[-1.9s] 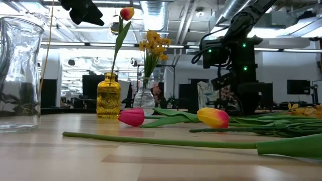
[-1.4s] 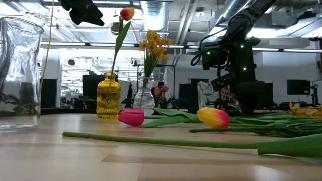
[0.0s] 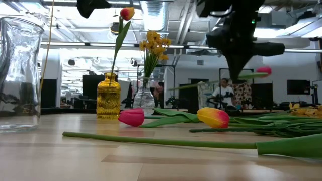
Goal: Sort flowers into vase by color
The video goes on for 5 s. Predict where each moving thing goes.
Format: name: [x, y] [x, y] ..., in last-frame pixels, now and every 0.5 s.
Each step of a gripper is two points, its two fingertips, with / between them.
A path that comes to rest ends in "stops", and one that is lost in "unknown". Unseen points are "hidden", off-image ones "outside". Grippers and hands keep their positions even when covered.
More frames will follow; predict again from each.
pink tulip with light green stem: [231, 79] [209, 55] [186, 35] [174, 25] [166, 18] [165, 14] [164, 10] [163, 8] [162, 10] [153, 14] [132, 9]
robot's left gripper: [111, 6]/outside [121, 16]/[118, 3] [141, 19]/[140, 6] [151, 23]/[152, 10] [148, 15]/outside [142, 8]/outside [147, 8]/outside [157, 19]/[161, 4] [158, 16]/[160, 8] [159, 13]/[159, 13] [157, 7]/[157, 7]
robot's right gripper: [234, 77]/[233, 77] [208, 54]/[207, 54] [186, 33]/[186, 33] [177, 20]/[176, 20] [175, 19]/[175, 18] [175, 14]/[175, 14] [175, 11]/[175, 10] [173, 8]/[173, 7] [173, 8]/[173, 7] [174, 10]/[172, 6] [176, 11]/outside

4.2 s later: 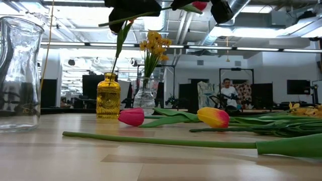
pink tulip with light green stem: [161, 11] [148, 16] [122, 4] hidden hidden hidden hidden hidden [38, 11] stops
robot's left gripper: [158, 14]/[159, 11] [159, 13]/[159, 13] outside outside outside outside outside outside outside outside outside
robot's right gripper: [173, 8]/[173, 7] [174, 12]/[170, 3] [178, 6]/outside [183, 5]/outside [214, 22]/[215, 19] [213, 38]/[215, 35] [210, 37]/[213, 34] [208, 36]/[211, 33] [180, 10]/[183, 15] outside outside

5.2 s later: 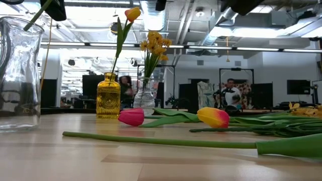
pink tulip with light green stem: [39, 13] [39, 13] [39, 13] [39, 13] [39, 15] [44, 17] [50, 24] [59, 32] [61, 35] [63, 50] [63, 54]
large clear glass vase: [16, 75] [16, 75] [16, 75] [16, 75] [16, 75] [16, 75] [23, 77] [39, 79] [50, 80] stops
robot's right gripper: outside outside outside outside outside outside outside outside outside outside [81, 8]/[90, 21]

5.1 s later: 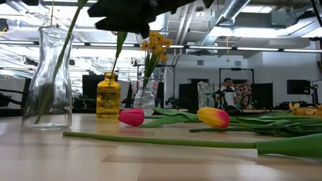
pink tulip with dark green stem: [174, 119] [174, 119] [174, 119] [175, 119] [173, 119] [171, 119] [172, 119] [172, 119] [174, 120] [183, 95] [195, 29]
robot's right gripper: [90, 15]/[98, 27] [142, 45]/[143, 52] [145, 93]/[145, 93] [147, 113]/[148, 111] [147, 120]/[147, 119] [144, 114]/[144, 114] [150, 109]/[150, 109] [150, 116]/[151, 114] [151, 127]/[151, 126] [154, 97]/[154, 97] [165, 26]/[165, 26]

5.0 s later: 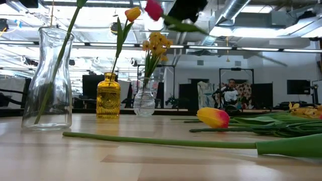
pink tulip with light green stem: [62, 54] [62, 54] [62, 54] [62, 54] [62, 54] [62, 54] [62, 54] [62, 54] [54, 54] stops
pink tulip with dark green stem: [195, 29] [221, 14] hidden hidden [112, 18] [107, 16] [71, 13] [64, 19] [68, 29] [68, 39] [67, 47]
robot's right gripper: [165, 26]/[165, 26] outside outside outside outside outside outside outside outside outside outside

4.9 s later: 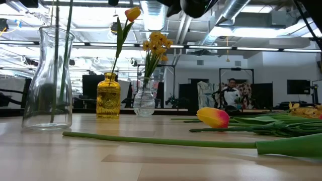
pink tulip with dark green stem: [67, 46] [65, 49] [63, 52] [61, 55] stops
bunch of yellow daffodils: [284, 113] [284, 113] [284, 113] [284, 113] [284, 113] [284, 113] [284, 113] [285, 112] [287, 107] [277, 87] [257, 65]
robot's right gripper: outside outside outside outside/[125, 8] [199, 45]/[195, 54] [238, 90]/[233, 93] [260, 114]/[254, 113] [269, 126]/[264, 124] [276, 118]/[275, 118] [268, 92]/[267, 91] [240, 62]/[239, 62]

